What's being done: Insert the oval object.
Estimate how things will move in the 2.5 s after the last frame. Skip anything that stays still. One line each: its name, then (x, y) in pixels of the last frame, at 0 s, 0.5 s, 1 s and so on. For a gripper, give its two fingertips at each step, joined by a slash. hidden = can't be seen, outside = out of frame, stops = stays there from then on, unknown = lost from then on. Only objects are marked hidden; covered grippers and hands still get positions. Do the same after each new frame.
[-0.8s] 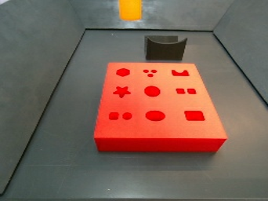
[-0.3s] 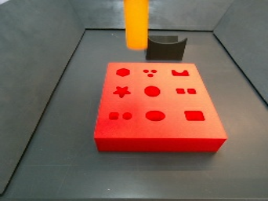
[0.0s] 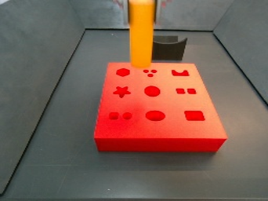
orange oval peg: (141, 33) (158, 55) (166, 77) (161, 92) (157, 96) (157, 102)
robot gripper: (127, 24)/(156, 23) (144, 49)/(173, 46) (153, 73)/(182, 69) (149, 90)/(176, 86) (145, 95)/(171, 92) (146, 100)/(170, 98)

